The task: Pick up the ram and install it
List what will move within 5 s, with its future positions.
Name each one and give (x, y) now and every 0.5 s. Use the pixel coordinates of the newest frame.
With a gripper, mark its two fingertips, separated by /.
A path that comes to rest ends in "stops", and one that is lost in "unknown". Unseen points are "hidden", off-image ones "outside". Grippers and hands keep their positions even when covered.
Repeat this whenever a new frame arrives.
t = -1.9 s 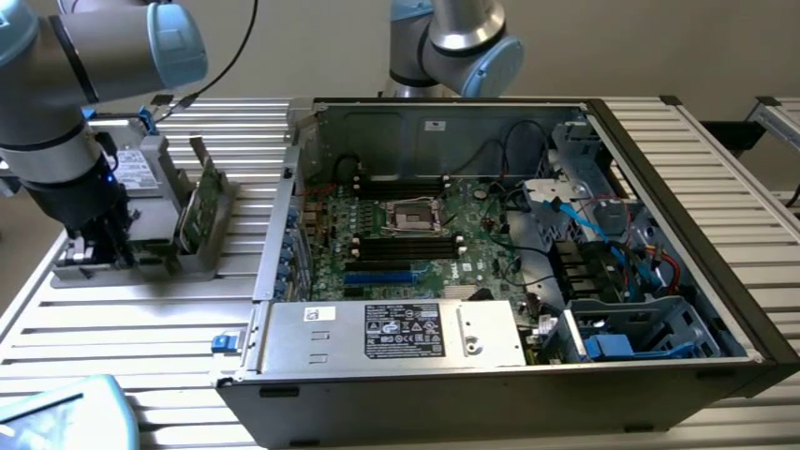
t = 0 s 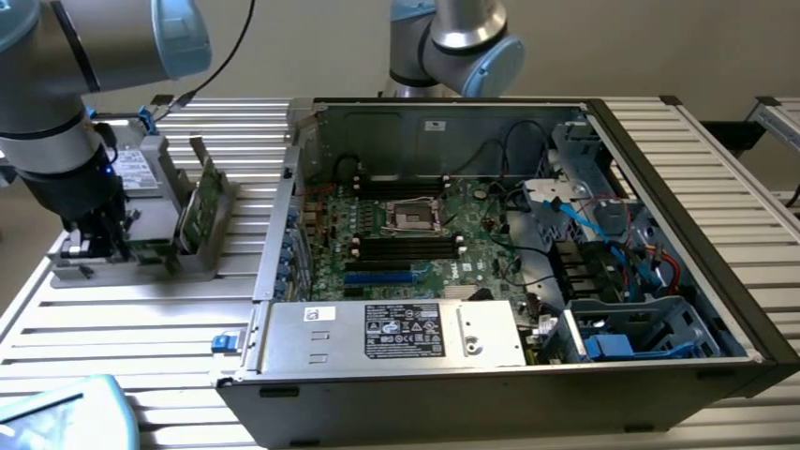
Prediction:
green RAM stick: (109, 254) (106, 252) (98, 247) (90, 237) (82, 225) (87, 213) (91, 200) (95, 188) (100, 175) (111, 165) (127, 157)
gripper: (118, 256)/(118, 258) (117, 253)/(116, 256) (112, 247)/(111, 249) (102, 236)/(102, 239) (98, 224)/(97, 226) (97, 212)/(96, 215) (101, 199)/(100, 202) (110, 185)/(109, 188) (119, 174)/(118, 176) (129, 164)/(128, 167) (150, 162)/(149, 165)

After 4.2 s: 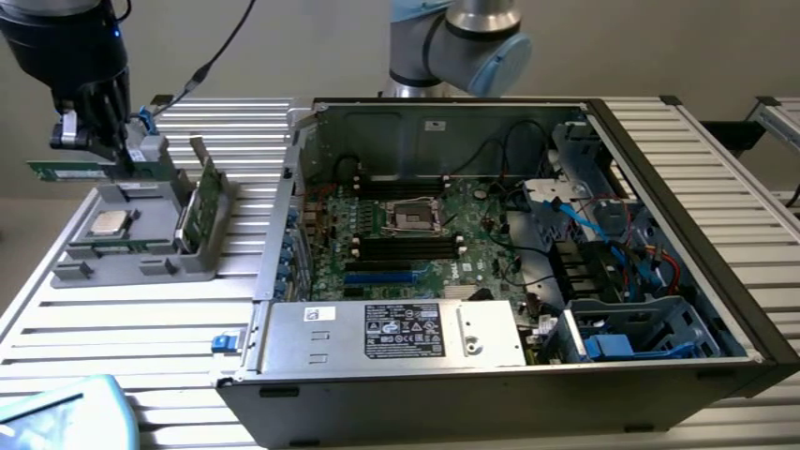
green RAM stick: (101, 170) (117, 162) (133, 154) (149, 145) (165, 137) (185, 130) (204, 123) (225, 117) (242, 112) (268, 108) (293, 105)
gripper: (122, 170)/(121, 172) (137, 163)/(136, 165) (156, 159)/(155, 161) (167, 145)/(167, 147) (186, 136)/(185, 139) (205, 128)/(205, 131) (226, 122)/(225, 124) (247, 116)/(247, 118) (269, 109)/(269, 112) (292, 105)/(292, 107) (316, 104)/(316, 107)

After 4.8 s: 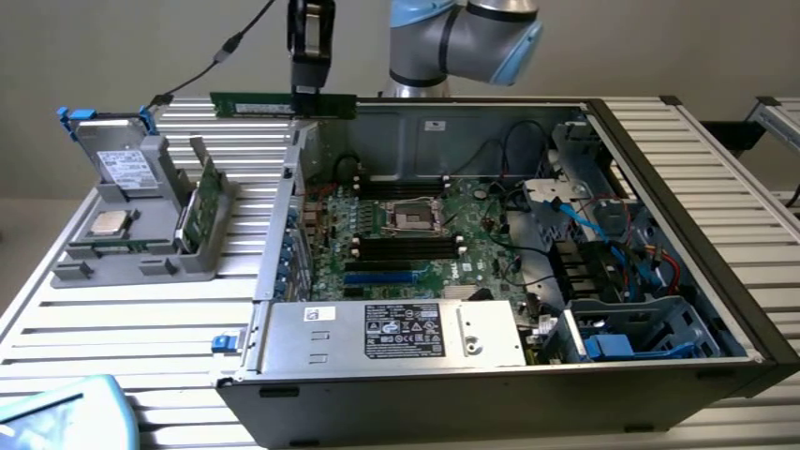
green RAM stick: (284, 105) (308, 105) (332, 106) (355, 107) (377, 109) (400, 111) (419, 114) (419, 120) (419, 126) (419, 130) (421, 134)
gripper: (306, 104)/(306, 107) (330, 104)/(330, 107) (353, 104)/(354, 107) (377, 104)/(377, 106) (400, 103)/(401, 106) (423, 105)/(424, 108) (437, 113)/(438, 115) (437, 118)/(438, 121) (436, 124)/(437, 126) (436, 129)/(437, 131) (438, 134)/(438, 136)

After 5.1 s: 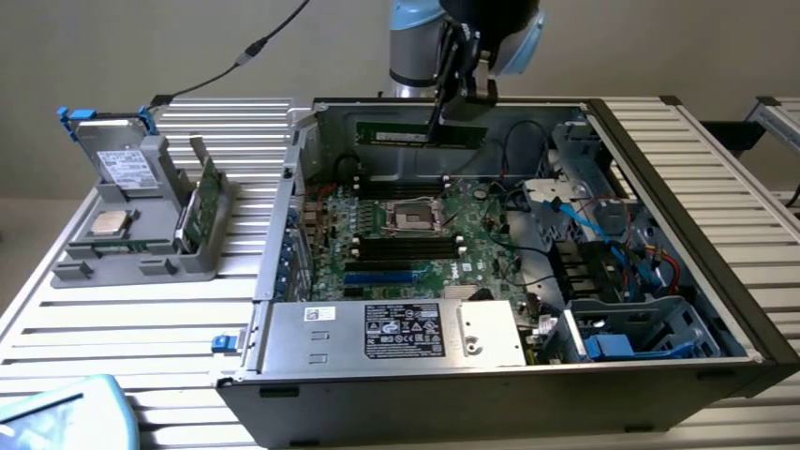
green RAM stick: (421, 135) (421, 139) (420, 142) (419, 146) (420, 149) (422, 151) (424, 154) (425, 155) stops
gripper: (438, 134)/(439, 137) (438, 139)/(439, 141) (436, 143)/(437, 145) (434, 146)/(434, 148) (434, 149)/(434, 151) (434, 151)/(434, 154) (440, 154)/(440, 156) stops

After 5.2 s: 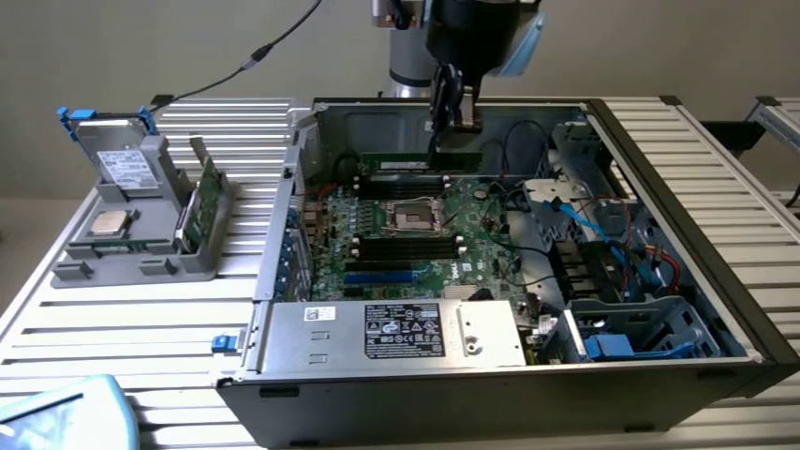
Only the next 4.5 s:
green RAM stick: (421, 162) (419, 168) (417, 174) (415, 180) (414, 186) (415, 191) (416, 195) (415, 199) (415, 204) (414, 209)
gripper: (437, 161)/(437, 163) (433, 167)/(434, 169) (431, 173)/(431, 175) (428, 179)/(428, 181) (430, 184)/(430, 187) (432, 190)/(432, 192) (431, 195)/(431, 197) (430, 199)/(430, 201) (429, 205)/(430, 207) (429, 210)/(429, 212)

